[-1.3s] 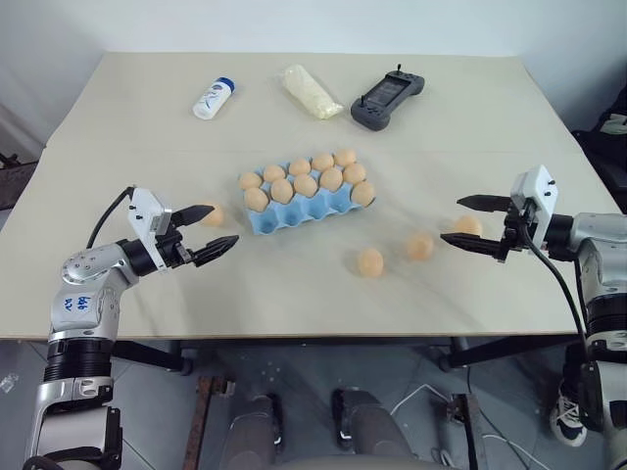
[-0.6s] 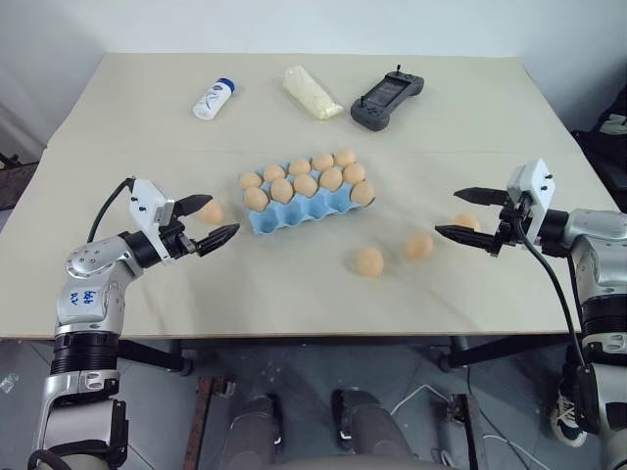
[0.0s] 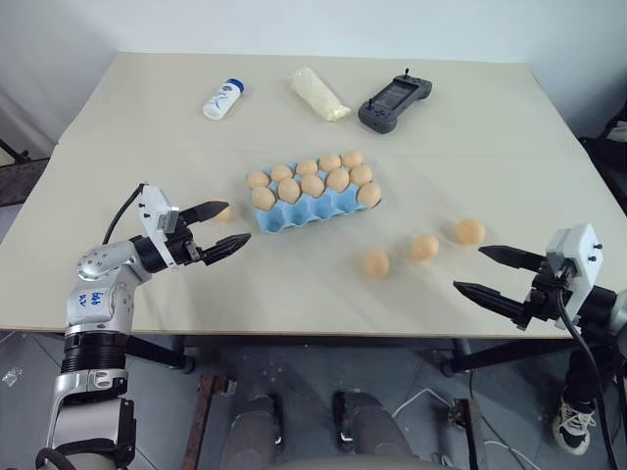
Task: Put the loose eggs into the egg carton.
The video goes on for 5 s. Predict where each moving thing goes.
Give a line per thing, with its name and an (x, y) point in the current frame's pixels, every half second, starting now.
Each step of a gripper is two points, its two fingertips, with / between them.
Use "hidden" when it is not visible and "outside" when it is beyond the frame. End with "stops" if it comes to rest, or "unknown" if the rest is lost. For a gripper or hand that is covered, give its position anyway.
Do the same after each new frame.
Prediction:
brown egg: (470, 232) (470, 232) (470, 233) (471, 228) (415, 174) (348, 177) (335, 196) (337, 199) stops
brown egg: (219, 211) (219, 211) (218, 211) (215, 211) (209, 212) stops
left gripper: (229, 204)/(251, 234) (231, 211)/(252, 243) (233, 219)/(253, 252) (235, 224)/(254, 258) (232, 221)/(253, 254) (228, 221)/(251, 253) (227, 218)/(252, 250) (226, 221)/(250, 253) stops
right gripper: (478, 249)/(453, 283) (477, 238)/(450, 264) (476, 228)/(447, 245) (477, 216)/(447, 226) (421, 165)/(391, 175) (356, 169)/(332, 182) (339, 161)/(313, 185) (400, 196)/(375, 225) (476, 245)/(455, 275) (461, 230)/(437, 257) (434, 220)/(406, 242)

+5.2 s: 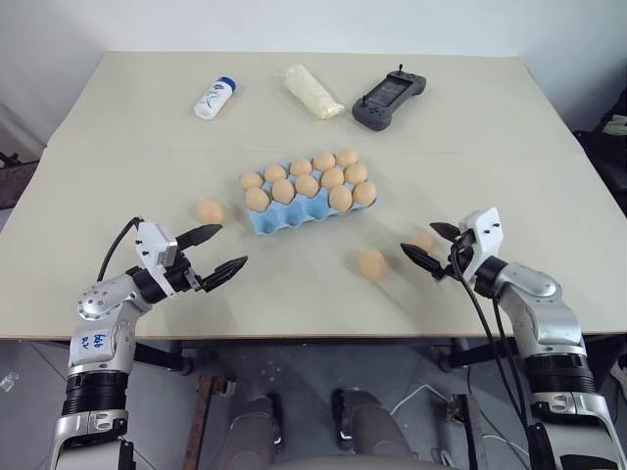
brown egg: (422, 245) (383, 220) (344, 194) (315, 190) (308, 206) (312, 208) stops
brown egg: (372, 264) (372, 264) (372, 264) (369, 264) (364, 261) (368, 263) (370, 264) (373, 263) (372, 262) (384, 252) (359, 218)
left gripper: (222, 225)/(248, 257) (220, 226)/(246, 257) (218, 227)/(245, 257) (217, 226)/(244, 257) (216, 228)/(244, 258) (219, 258)/(239, 294) (221, 256)/(239, 295) (222, 250)/(240, 290) (224, 249)/(242, 287) stops
right gripper: (429, 224)/(400, 245) (387, 201)/(362, 221) (345, 178)/(324, 197) (315, 175)/(298, 194) (318, 165)/(293, 196) (403, 206)/(389, 240) (435, 234)/(419, 267) (390, 216)/(369, 247) (372, 234)/(353, 263) (367, 236)/(354, 260) (337, 204)/(327, 219)

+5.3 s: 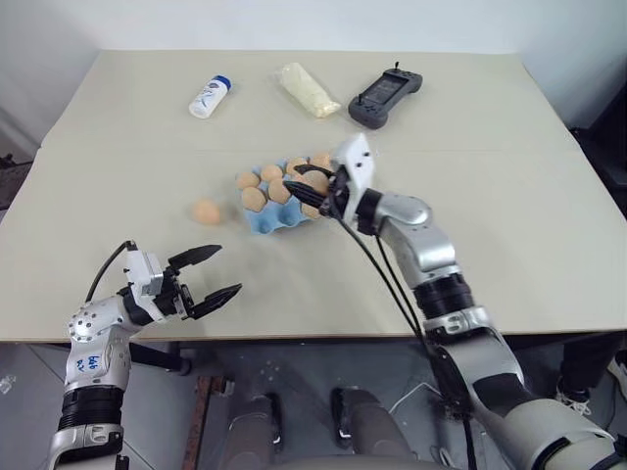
brown egg: (315, 183) (292, 189) (278, 210) (281, 212) (279, 212) (285, 212) (290, 211) stops
brown egg: (206, 212) (197, 214) (195, 215) (201, 213) (200, 214) (206, 213) (211, 211) (216, 210) (206, 187) (248, 189) (270, 207)
left gripper: (221, 247)/(242, 284) (219, 245)/(241, 282) (218, 244)/(241, 281) (209, 239)/(235, 274) (184, 223)/(221, 252) (165, 211)/(210, 222) (164, 201)/(210, 201) (194, 198)/(233, 196) (190, 179)/(225, 179) (240, 177)/(269, 187) (271, 180)/(299, 200)
right gripper: (294, 167)/(282, 182) (277, 174)/(266, 189) (265, 159)/(236, 192) (318, 153)/(296, 188) (386, 202)/(376, 239) (399, 200)/(388, 236) (403, 200)/(393, 236) (395, 198)/(386, 236) (395, 197)/(385, 233) (398, 198)/(386, 233) (400, 198)/(388, 233)

